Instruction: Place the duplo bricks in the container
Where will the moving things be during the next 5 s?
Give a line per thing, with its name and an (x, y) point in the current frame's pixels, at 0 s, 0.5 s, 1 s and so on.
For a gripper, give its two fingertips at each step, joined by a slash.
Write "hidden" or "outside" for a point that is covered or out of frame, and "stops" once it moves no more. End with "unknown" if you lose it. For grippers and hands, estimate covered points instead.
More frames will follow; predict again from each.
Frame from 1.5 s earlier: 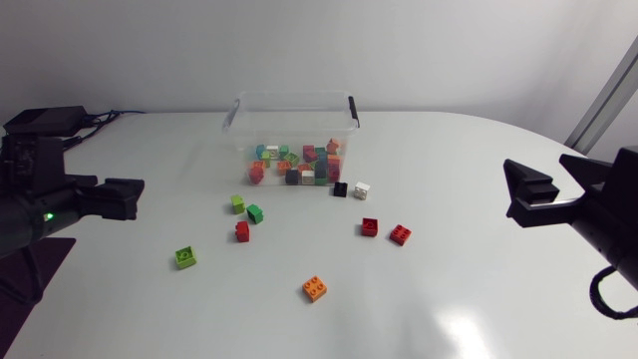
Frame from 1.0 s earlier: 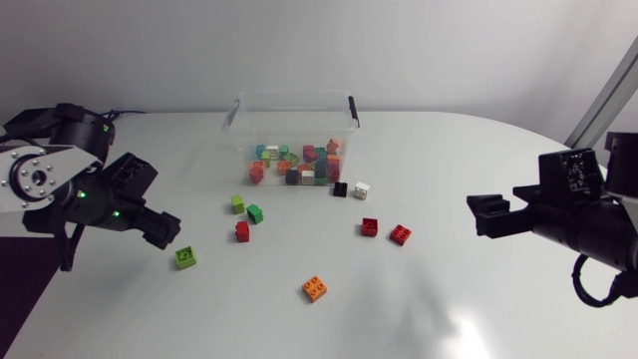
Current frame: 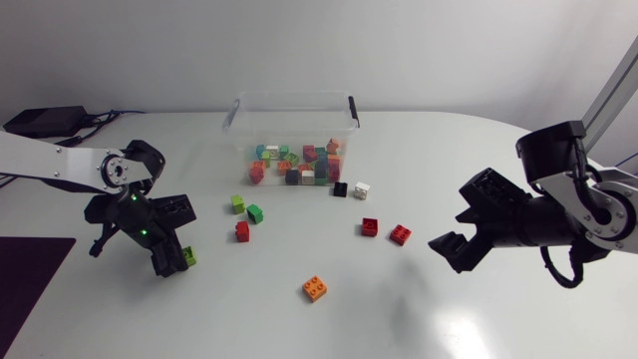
lime green duplo brick: (185, 257) (188, 235) (191, 213) (213, 145) (255, 107) (267, 152) (280, 175) (281, 176) (280, 175) stops
red duplo brick: (400, 234) (400, 234) (400, 234) (399, 235) (396, 200) (374, 161) (343, 112) (316, 94) (305, 116) (289, 165) (288, 165)
robot's left gripper: (180, 252)/(187, 274) (190, 264)/(192, 274) (192, 220)/(194, 231) (213, 152)/(219, 162) (254, 111)/(261, 117) (258, 84)/(274, 93) (221, 95)/(247, 116) (198, 153)/(219, 183) (205, 187)/(221, 221) (231, 216)/(237, 250) (243, 222)/(246, 254)
robot's right gripper: (426, 253)/(454, 226) (408, 249)/(431, 224) (392, 247)/(409, 227) (396, 247)/(403, 239) (393, 214)/(401, 205) (374, 187)/(382, 179) (340, 115)/(350, 108) (309, 95)/(319, 89) (300, 103)/(322, 91) (324, 120)/(354, 98) (359, 220)/(382, 189)

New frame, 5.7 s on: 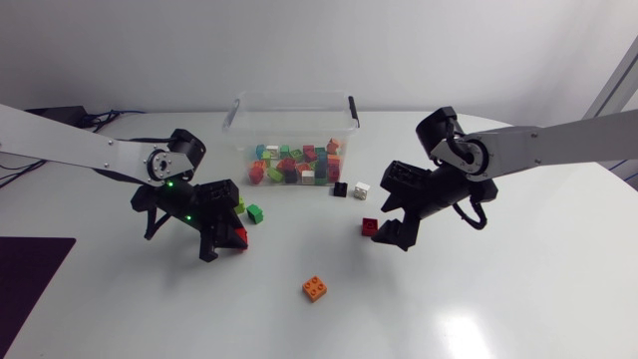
red duplo brick: (240, 238) (231, 214) (241, 169) (264, 110) (266, 137) (269, 150) (273, 153) (277, 157) stops
dark red duplo brick: (370, 227) (370, 227) (370, 226) (373, 203) (347, 169) (331, 151) (322, 144) (312, 136) (314, 157) stops
robot's left gripper: (246, 239)/(246, 250) (238, 214)/(238, 228) (249, 167)/(251, 181) (267, 110)/(273, 119) (264, 87)/(275, 94) (212, 86)/(241, 101) (177, 136)/(204, 159) (197, 172)/(219, 198) (222, 195)/(237, 221) (240, 194)/(251, 219) (243, 211)/(246, 220)
robot's right gripper: (371, 247)/(382, 216) (364, 241)/(372, 215) (365, 240)/(369, 228) (368, 217)/(371, 207) (345, 193)/(350, 182) (310, 131)/(318, 122) (292, 116)/(301, 109) (295, 102)/(311, 91) (310, 111)/(338, 89) (357, 179)/(381, 156) (362, 210)/(380, 189)

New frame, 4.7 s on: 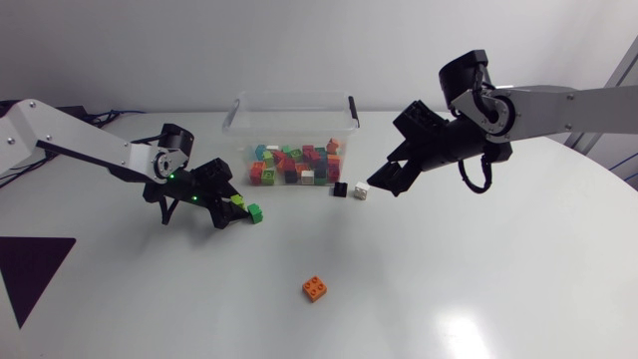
lime green duplo brick: (237, 203) (231, 211) (218, 169) (230, 122) (257, 107) (258, 148) (262, 163) stops
white duplo brick: (361, 190) (361, 190) hidden (365, 192) (374, 173) (360, 140) (326, 102) (310, 107) (301, 134) (296, 160) (297, 160)
robot's left gripper: (243, 201)/(250, 220) (238, 214)/(240, 223) (228, 172)/(231, 184) (241, 128)/(246, 139) (262, 110)/(269, 118) (256, 98)/(278, 113) (214, 104)/(243, 127) (212, 155)/(234, 184) (235, 189)/(248, 222) (247, 198)/(256, 228) (262, 213)/(267, 233)
robot's right gripper: (365, 189)/(387, 165) (359, 207)/(376, 187) (352, 199)/(365, 184) (361, 204)/(365, 199) (374, 185)/(378, 179) (357, 166)/(363, 159) (320, 113)/(326, 107) (300, 104)/(307, 100) (290, 117)/(314, 99) (327, 162)/(355, 135) (344, 258)/(356, 217)

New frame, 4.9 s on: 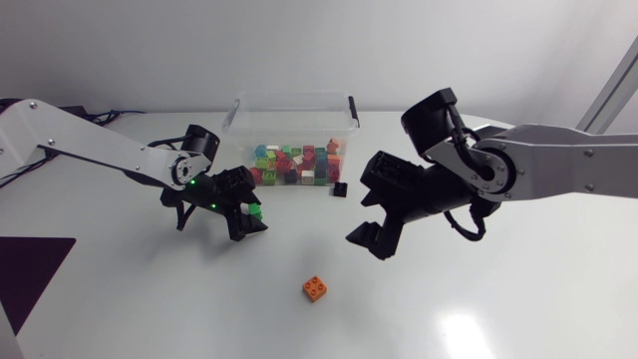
green duplo brick: (255, 212) (249, 212) (238, 195) (235, 167) (245, 117) hidden hidden (258, 146) stops
orange duplo brick: (314, 288) (314, 288) (314, 288) (313, 292) (318, 274) (323, 246) (318, 179) (308, 107) (301, 91) (315, 125) (325, 149)
robot's left gripper: (261, 208)/(267, 234) (259, 225)/(261, 235) (246, 196)/(249, 208) (244, 173)/(248, 186) (253, 114)/(260, 125) (263, 89)/(271, 97) (245, 92)/(270, 110) (195, 97)/(229, 118) (171, 123)/(209, 147) (147, 142)/(188, 166) (136, 155)/(179, 178)
robot's right gripper: (346, 249)/(362, 211) (341, 317)/(332, 270) (330, 315)/(316, 274) (325, 313)/(313, 287) (321, 305)/(315, 291) (332, 269)/(329, 253) (323, 186)/(323, 172) (305, 117)/(311, 107) (296, 101)/(303, 93) (297, 103)/(316, 88) (333, 89)/(366, 74)

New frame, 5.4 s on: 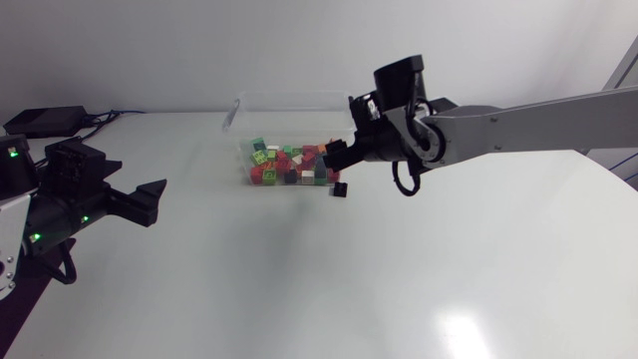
black duplo brick: (340, 189) hidden hidden hidden (351, 127) (335, 81) (320, 109) (307, 148) (280, 150) stops
robot's left gripper: (125, 168)/(171, 187) (116, 179)/(163, 196) (113, 187)/(161, 203) (109, 188)/(158, 203) (99, 198)/(152, 211) (83, 202)/(138, 210) (72, 208)/(126, 211) (72, 215)/(126, 218) (76, 215)/(131, 219) (78, 218)/(134, 223) (77, 219)/(134, 224)
robot's right gripper: (328, 161)/(358, 150) (322, 203)/(349, 193) (326, 196)/(351, 189) (340, 196)/(351, 194) (343, 138)/(358, 136) (325, 95)/(342, 92) (308, 94)/(321, 91) (295, 108)/(320, 101) (365, 55)/(411, 44) (475, 81)/(539, 66) (530, 151)/(604, 139)

